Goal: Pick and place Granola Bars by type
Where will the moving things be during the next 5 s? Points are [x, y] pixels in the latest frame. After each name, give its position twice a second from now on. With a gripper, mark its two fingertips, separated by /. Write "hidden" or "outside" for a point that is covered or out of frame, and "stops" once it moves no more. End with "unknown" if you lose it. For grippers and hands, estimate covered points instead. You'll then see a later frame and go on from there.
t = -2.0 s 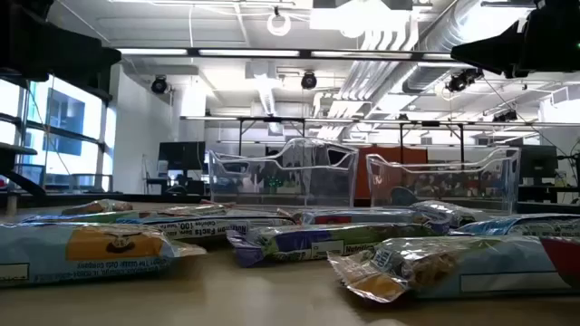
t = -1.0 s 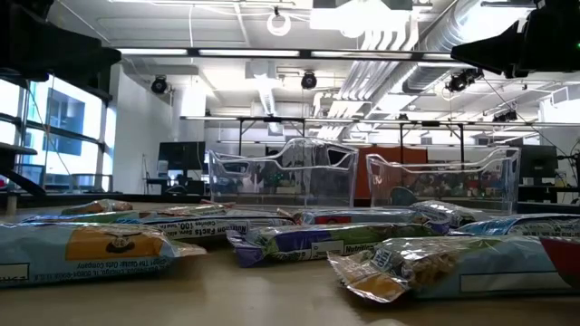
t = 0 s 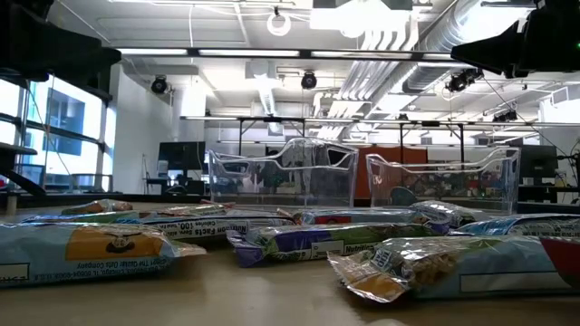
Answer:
robot's left gripper: [117, 55]/[99, 45] [117, 55]/[99, 45] [117, 55]/[99, 46] [117, 55]/[99, 45] [117, 51]/[98, 43] [106, 17]/[82, 5] outside [133, 18]/[132, 9] [135, 29]/[136, 19] [162, 52]/[166, 44] [128, 130]/[140, 126]

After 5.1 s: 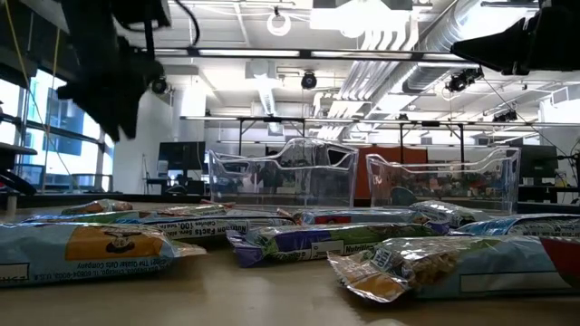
orange granola bar: [98, 208] [98, 208] [98, 208] [98, 208] [99, 208] [124, 194] [226, 125] [273, 154] [275, 203] stops
robot's left gripper: [118, 145]/[131, 144] [98, 188]/[115, 190] [98, 196]/[119, 197] [95, 195]/[119, 196] [99, 218]/[124, 220] [129, 212]/[137, 212] [241, 121]/[246, 120] [281, 155]/[285, 154] [283, 186]/[289, 186] [302, 120]/[310, 117] [271, 87]/[276, 82]
robot's right gripper: [454, 47]/[453, 49] [452, 58]/[451, 59] [452, 60]/[451, 59] [452, 61]/[451, 60] [452, 62]/[451, 61] [452, 62]/[451, 61] [452, 61]/[451, 62] [452, 62]/[451, 63] [452, 65]/[450, 65] [445, 54]/[442, 56] [371, 92]/[366, 95]

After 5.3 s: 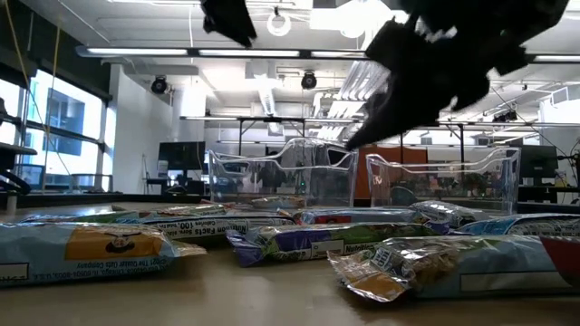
orange granola bar: [332, 216] [332, 216] [332, 216] [332, 216] [332, 214] [328, 209] [302, 168] [279, 121] [281, 137] [290, 169] [298, 200]
robot's left gripper: [252, 43]/[256, 35] [230, 37]/[234, 26] [232, 36]/[235, 25] [232, 35]/[235, 24] [232, 35]/[235, 24] [232, 35]/[235, 24] [232, 36]/[235, 25] [232, 35]/[235, 24] [231, 37]/[234, 26] [229, 39]/[231, 28] [219, 46]/[222, 35]
robot's right gripper: [351, 146]/[346, 149] [343, 187]/[337, 186] [328, 167]/[325, 161] [333, 167]/[325, 165] [336, 203]/[325, 198] [336, 232]/[326, 226] [308, 190]/[306, 189] [276, 90]/[279, 89] [287, 148]/[287, 148] [270, 116]/[270, 115] [307, 78]/[300, 83]

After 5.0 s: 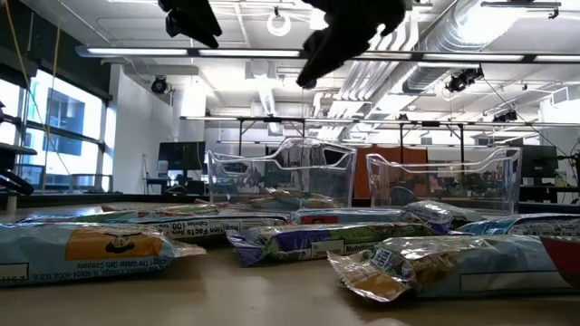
red and blue granola bar: [356, 218] [356, 218] [356, 218] [356, 218] [356, 218] [356, 218] [348, 217] [343, 168] [396, 147] [440, 137] [449, 175]
robot's right gripper: [307, 78]/[300, 83] [346, 156]/[336, 159] [358, 198]/[343, 198] [330, 177]/[320, 176] [332, 176]/[323, 177] [355, 219]/[340, 214] [357, 245]/[345, 237] [340, 173]/[335, 169] [405, 98]/[407, 94] [436, 151]/[439, 148] [445, 179]/[449, 177]

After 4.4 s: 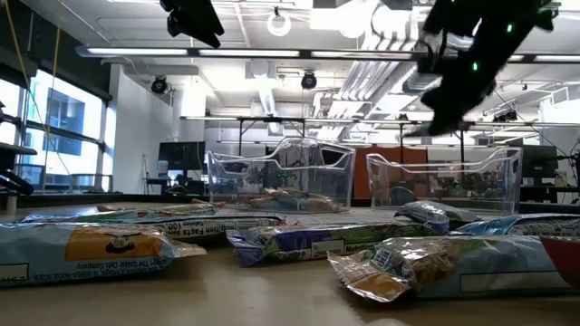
red and blue granola bar: [439, 129] [447, 167] [456, 205] stops
red-ended granola bar: [178, 212] [178, 212] [178, 212] [178, 212] [178, 212] [179, 210] [182, 208] [186, 211] [186, 211] [193, 210] [249, 164]
robot's left gripper: [221, 45]/[224, 35] [221, 46]/[224, 35] [221, 45]/[224, 35] [214, 48]/[218, 32] [174, 122]/[185, 104] [167, 193]/[180, 182] [181, 205]/[197, 199] [170, 212]/[184, 207] [151, 231]/[164, 231] [169, 220]/[180, 218] [232, 176]/[236, 174]
robot's right gripper: [430, 136]/[434, 133] [442, 177]/[446, 175] [442, 179]/[448, 175] [368, 82]/[370, 84] [365, 73]/[366, 74] [366, 75]/[367, 76] [365, 74]/[366, 75] [366, 92]/[367, 93] [356, 64]/[354, 67] stops

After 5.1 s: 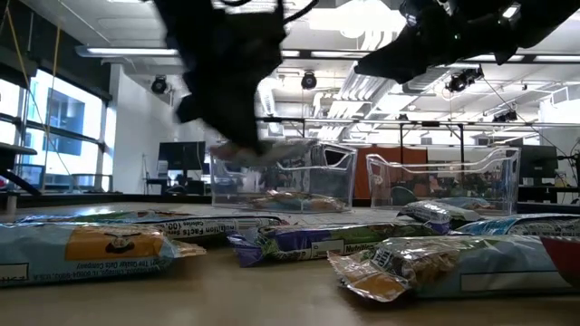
red-ended granola bar: [262, 152] [345, 85] [389, 105] [405, 135] [399, 149] [401, 167] [404, 185] [405, 197] stops
robot's left gripper: [262, 153]/[267, 150] [353, 77]/[355, 75] [392, 106]/[395, 104] [400, 152]/[404, 150] [396, 153]/[399, 152] [391, 153]/[395, 153] [396, 151]/[400, 149] [391, 138]/[402, 135] [330, 40]/[337, 34] [288, 33]/[294, 25] [287, 33]/[293, 25]
robot's right gripper: [357, 63]/[355, 67] [399, 59]/[401, 59] [417, 63]/[425, 62] [414, 64]/[422, 65] [412, 69]/[419, 70] [410, 68]/[415, 70] [411, 72]/[416, 73] [415, 81]/[420, 82] [427, 65]/[414, 68] [452, 173]/[425, 163] [443, 227]/[416, 216]

